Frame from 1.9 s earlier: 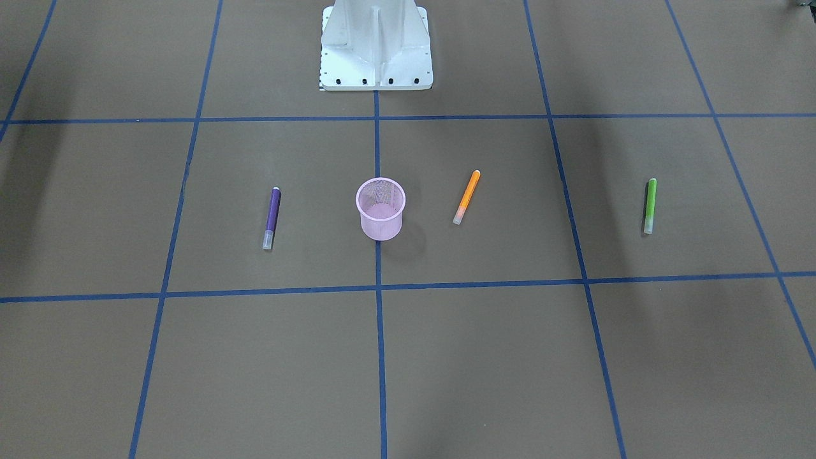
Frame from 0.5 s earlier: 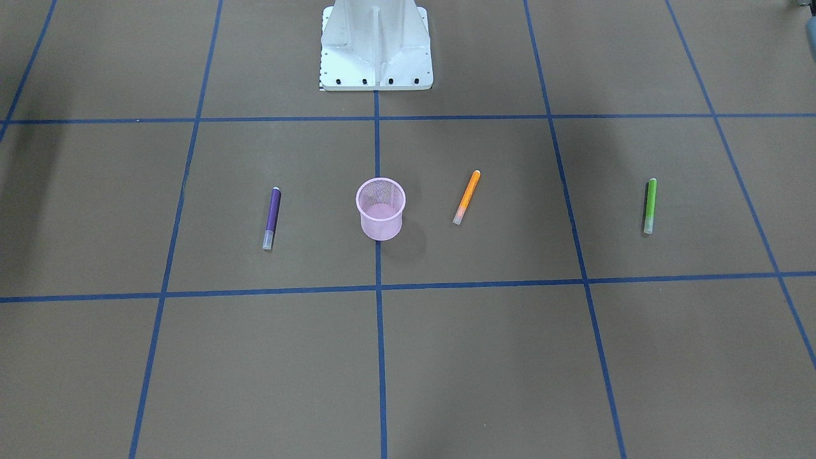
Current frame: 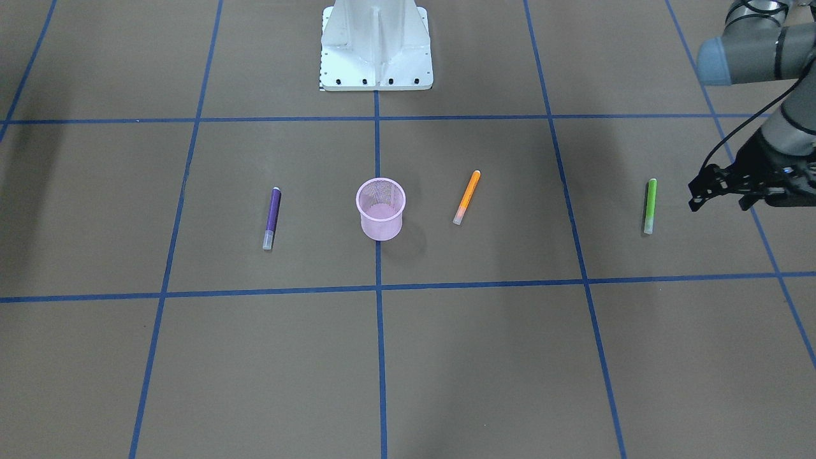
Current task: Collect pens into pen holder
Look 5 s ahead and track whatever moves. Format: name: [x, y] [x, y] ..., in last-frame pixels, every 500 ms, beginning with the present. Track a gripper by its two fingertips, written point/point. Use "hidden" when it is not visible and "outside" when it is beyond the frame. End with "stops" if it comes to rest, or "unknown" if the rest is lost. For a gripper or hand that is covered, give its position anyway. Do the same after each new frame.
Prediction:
green pen: [650, 207] [650, 207] [650, 207] [650, 207] [650, 206] [650, 206] [647, 202] [630, 190] [580, 186] [537, 181] [512, 179]
robot's left gripper: [739, 208]/[692, 208] [694, 221]/[650, 220] [686, 229]/[644, 226] [674, 226]/[634, 222] [668, 224]/[635, 220] [657, 223]/[639, 221] [651, 219]/[641, 218] [638, 204]/[630, 203] [594, 198]/[585, 196] [540, 195]/[531, 191] [515, 193]/[505, 189]

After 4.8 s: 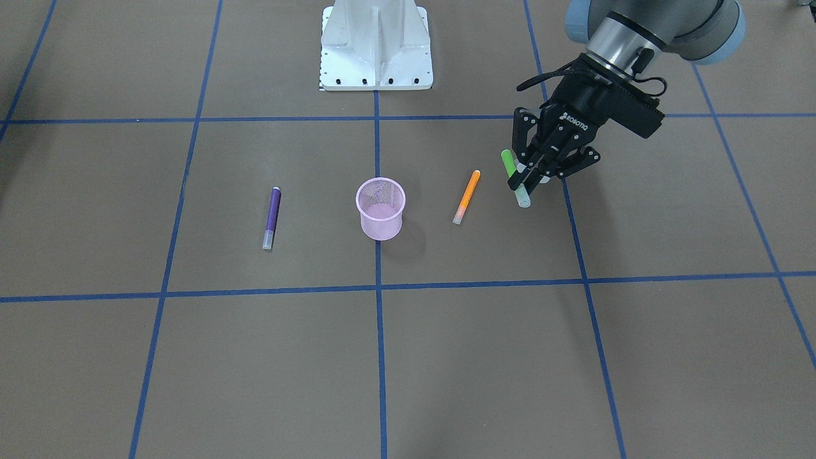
green pen: [515, 179] [509, 179] [505, 180] [505, 181] [495, 178] [481, 175] [456, 175] [404, 186] [384, 199] [383, 206] [380, 207]
robot's left gripper: [523, 193]/[513, 189] [512, 194]/[503, 189] [511, 195]/[502, 191] [511, 196]/[502, 192] [511, 196]/[502, 191] [509, 195]/[500, 190] [444, 180]/[434, 174] [387, 190]/[378, 184] [385, 215]/[377, 209] [382, 219]/[375, 212] [380, 221]/[373, 215]

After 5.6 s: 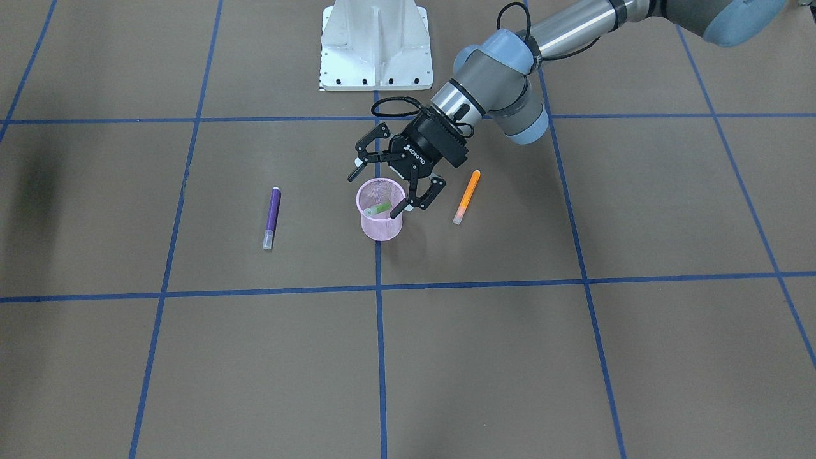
yellow pen: hidden hidden [136, 232] [209, 217] [290, 200] [327, 192] [358, 190] [370, 200] stops
robot's left gripper: [389, 217]/[351, 183] [449, 244]/[407, 217] [506, 235]/[465, 214] [492, 222]/[452, 202] [484, 209]/[445, 193] [481, 193]/[443, 178] [480, 197]/[443, 183] [479, 202]/[443, 189] [471, 206]/[448, 197] [471, 209]/[450, 202] [464, 208]/[458, 205]
robot's right gripper: outside outside [111, 238]/[100, 245] [240, 223]/[231, 230] [295, 202]/[287, 209] [338, 189]/[330, 195] [367, 187]/[359, 194] [378, 198]/[370, 204] stops

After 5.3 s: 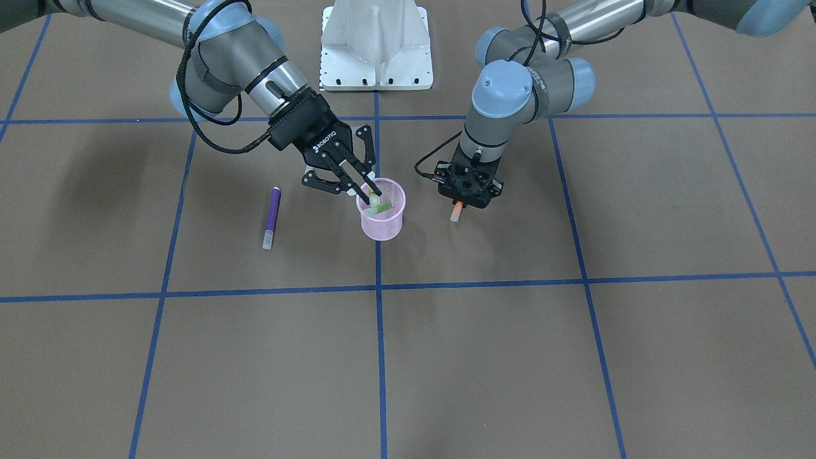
orange pen: [463, 194] [472, 196] [479, 197] [469, 185] [456, 178] [431, 193] [403, 203] [398, 207] [391, 210] [384, 213] [385, 212]
robot's left gripper: [463, 206]/[456, 204] [470, 204]/[462, 201] [478, 207]/[471, 204] [475, 199]/[467, 196] [453, 186]/[445, 181] [437, 202]/[429, 196] [408, 210]/[401, 204] [402, 213]/[396, 208] [395, 216]/[388, 210] [393, 212]/[360, 184] [439, 209]/[396, 179]
robot's right gripper: [381, 196]/[373, 203] [384, 198]/[376, 204] [394, 198]/[384, 206] [400, 183]/[366, 207] [343, 178]/[294, 196] [298, 196]/[248, 200] [287, 210]/[238, 209] [286, 211]/[238, 210] [286, 211]/[237, 210] [284, 213]/[236, 212] [284, 221]/[237, 218]

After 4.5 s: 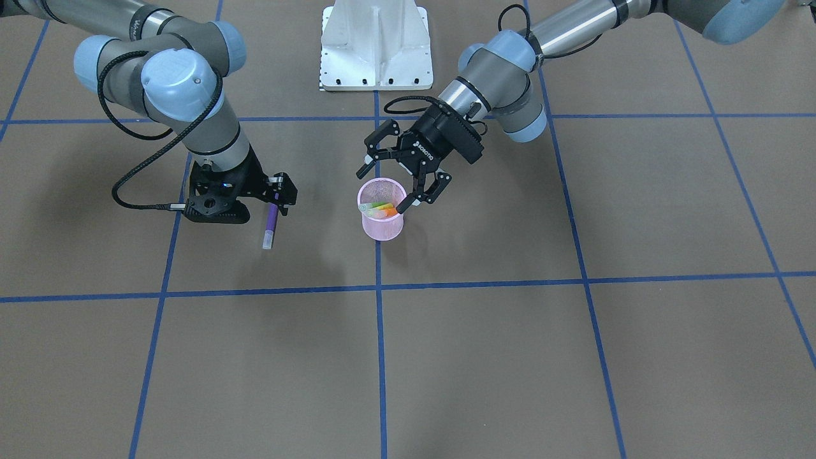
purple pen: [272, 218] [272, 218] [272, 218] [272, 218] [272, 217] [273, 216] [285, 215] [302, 214] [328, 208] [354, 201] [379, 197]
robot's left gripper: [393, 212]/[360, 183] [440, 209]/[397, 179] [497, 213]/[452, 186] [506, 214]/[461, 188] [508, 217]/[464, 191] [510, 218]/[465, 192] [542, 228]/[495, 204] [602, 239]/[554, 218] [681, 245]/[630, 232] [716, 246]/[662, 235] [719, 248]/[665, 238]
robot's right gripper: [284, 213]/[236, 212] [284, 221]/[237, 218] [284, 227]/[241, 225] [284, 232]/[249, 230] [281, 231]/[258, 230] [275, 230]/[267, 230] [280, 224]/[271, 225] [314, 218]/[304, 222] [373, 194]/[364, 200] [386, 192]/[378, 197] [385, 199]/[377, 204]

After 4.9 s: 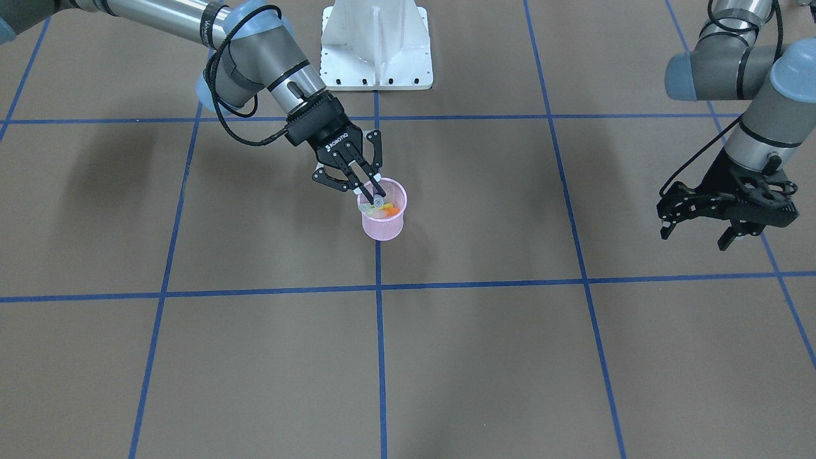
purple pen: [376, 195] [392, 207] stops
robot's left gripper: [719, 248]/[665, 237] [723, 249]/[669, 239] [798, 246]/[739, 242] outside outside outside outside outside outside outside outside
robot's right gripper: [385, 198]/[377, 203] [401, 182]/[371, 203] [354, 181]/[302, 199] [168, 225]/[103, 228] outside outside outside outside stops

